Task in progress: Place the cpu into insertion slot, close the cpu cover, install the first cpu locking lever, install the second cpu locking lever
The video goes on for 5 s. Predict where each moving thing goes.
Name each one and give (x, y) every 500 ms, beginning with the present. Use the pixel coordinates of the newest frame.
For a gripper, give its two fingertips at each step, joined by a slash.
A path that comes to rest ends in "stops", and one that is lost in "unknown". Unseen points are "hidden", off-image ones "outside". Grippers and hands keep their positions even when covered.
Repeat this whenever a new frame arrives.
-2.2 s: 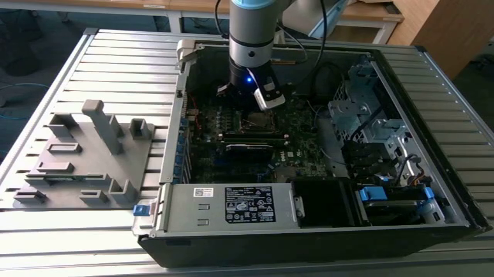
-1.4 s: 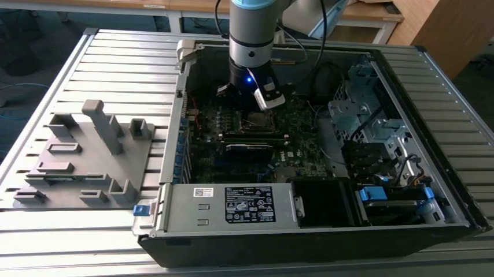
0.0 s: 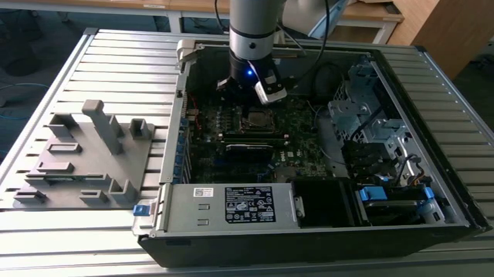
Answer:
gripper: (246, 116)/(246, 116) (246, 116)/(246, 116) (247, 116)/(247, 116) (250, 116)/(250, 116) (255, 116)/(254, 116) (258, 116)/(258, 116) stops

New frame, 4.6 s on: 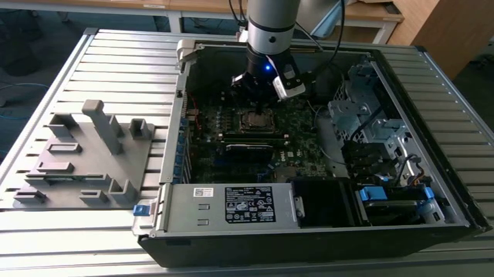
gripper: (259, 113)/(259, 113) (259, 113)/(259, 113) (259, 113)/(259, 113) (259, 112)/(259, 112) (259, 112)/(259, 112) (259, 111)/(259, 111) (259, 111)/(259, 111) (258, 111)/(258, 111) (254, 111)/(254, 111) (251, 111)/(250, 111) (248, 111)/(248, 111)

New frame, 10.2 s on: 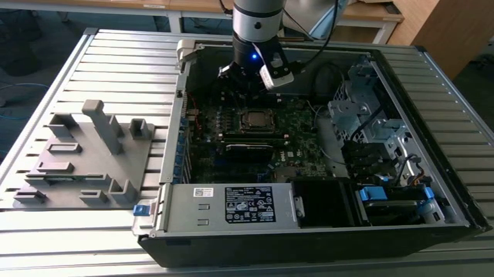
gripper: (249, 106)/(249, 106) (246, 106)/(246, 106) (242, 106)/(242, 106) (240, 106)/(240, 106) (240, 106)/(240, 106) (240, 104)/(240, 104) (240, 102)/(240, 102) (240, 102)/(240, 102) (240, 102)/(240, 102) (239, 102)/(239, 102) (235, 102)/(235, 102)

